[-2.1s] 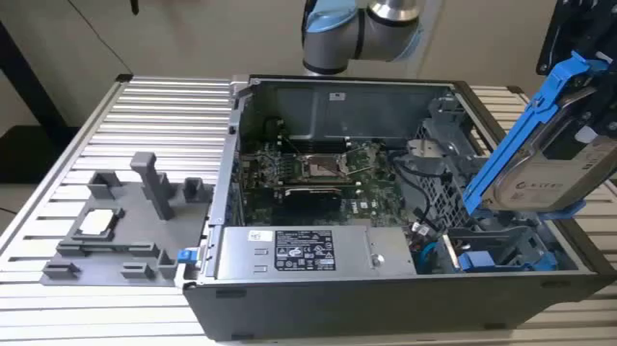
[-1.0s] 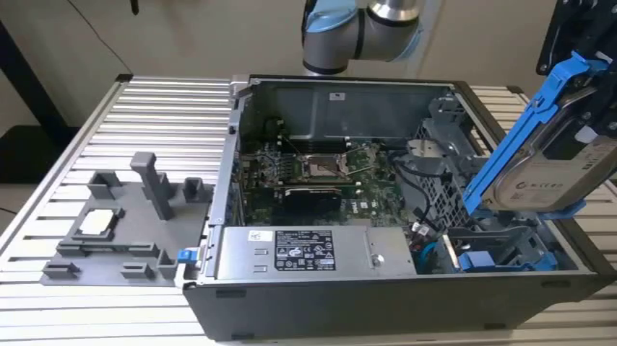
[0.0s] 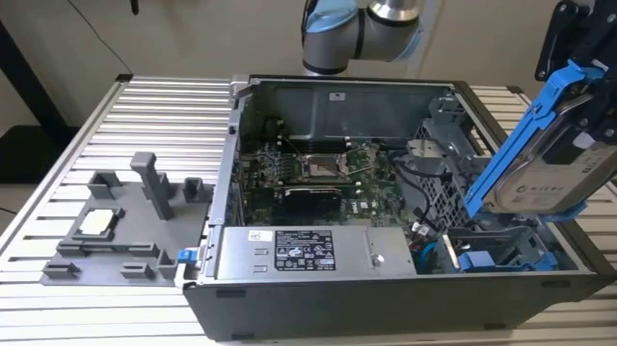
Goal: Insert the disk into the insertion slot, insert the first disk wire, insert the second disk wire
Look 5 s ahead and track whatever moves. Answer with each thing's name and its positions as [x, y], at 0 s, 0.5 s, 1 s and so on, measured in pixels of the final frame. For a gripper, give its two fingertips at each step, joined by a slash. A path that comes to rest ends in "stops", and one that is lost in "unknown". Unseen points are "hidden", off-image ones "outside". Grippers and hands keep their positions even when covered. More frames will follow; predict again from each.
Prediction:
hard disk in blue caddy: [564, 153] [560, 160] [555, 166] [551, 171] [547, 177] [543, 181] [539, 186] [536, 190] [533, 194] [530, 197] [527, 200]
gripper: [538, 141]/[554, 159] [534, 147]/[550, 165] [529, 153]/[544, 171] [525, 158]/[540, 176] [522, 163]/[536, 181] [519, 166]/[533, 184] [516, 171]/[529, 189] [513, 177]/[526, 195] [513, 183]/[526, 200] [513, 187]/[526, 204] [511, 189]/[523, 206]

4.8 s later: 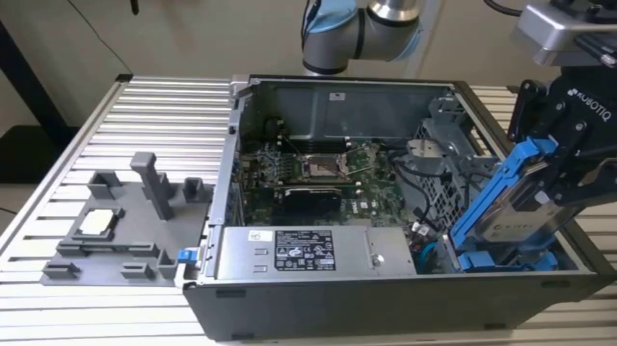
hard disk in blue caddy: [528, 199] [526, 202] [524, 205] [522, 209] [517, 213] [514, 217] [511, 221] [511, 221] [508, 225] [492, 243] [486, 251]
gripper: [512, 188]/[524, 205] [510, 190]/[521, 208] [506, 194]/[518, 211] [502, 199]/[513, 216] [497, 205]/[507, 222] [493, 210]/[503, 227] [490, 214]/[500, 231] [490, 214]/[500, 231] [490, 213]/[500, 231] [488, 208]/[504, 236] [491, 204]/[508, 232]

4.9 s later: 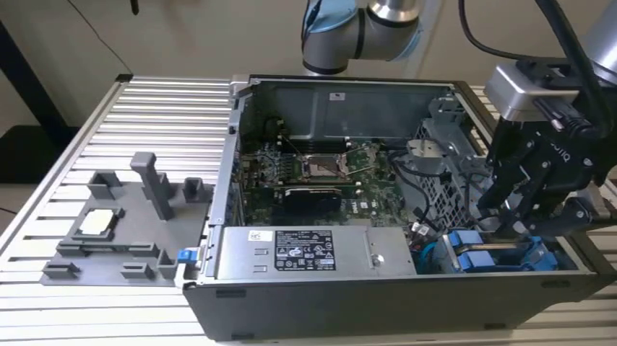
gripper: [490, 205]/[507, 233] [498, 195]/[516, 224] [498, 187]/[515, 216] [495, 176]/[510, 204] [499, 174]/[514, 203] [506, 176]/[522, 204] [514, 176]/[531, 204] [522, 176]/[539, 204] stops

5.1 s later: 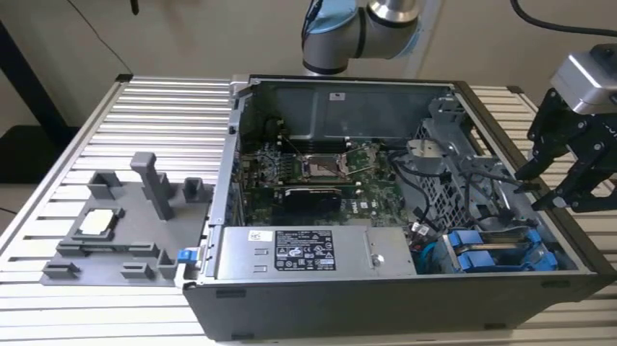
gripper: [525, 176]/[541, 203] [525, 176]/[541, 203] [529, 185]/[535, 195] [530, 186]/[534, 193] [530, 186]/[534, 193] [531, 189]/[535, 196] [531, 195]/[536, 202] [523, 198]/[527, 204] [522, 204]/[526, 210] [521, 208]/[526, 214] [523, 212]/[527, 218]

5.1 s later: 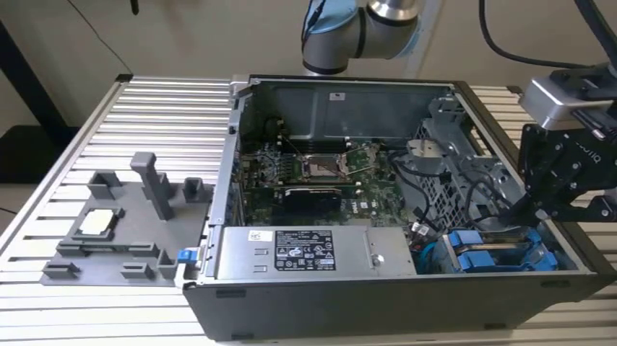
gripper: [523, 213]/[528, 219] [518, 214]/[523, 220] [516, 218]/[520, 224] [516, 221]/[521, 227] [517, 222]/[521, 228] [517, 223]/[521, 229] stops

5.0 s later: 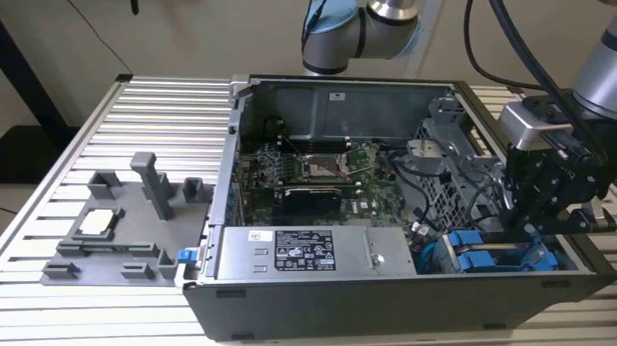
gripper: [513, 226]/[519, 233] [514, 222]/[522, 233] [521, 213]/[530, 225] [530, 203]/[539, 215] [539, 193]/[549, 204] [537, 189]/[547, 200] [529, 177]/[538, 189] [526, 172]/[534, 184] [523, 168]/[531, 179] [515, 158]/[523, 169] [509, 154]/[516, 164]

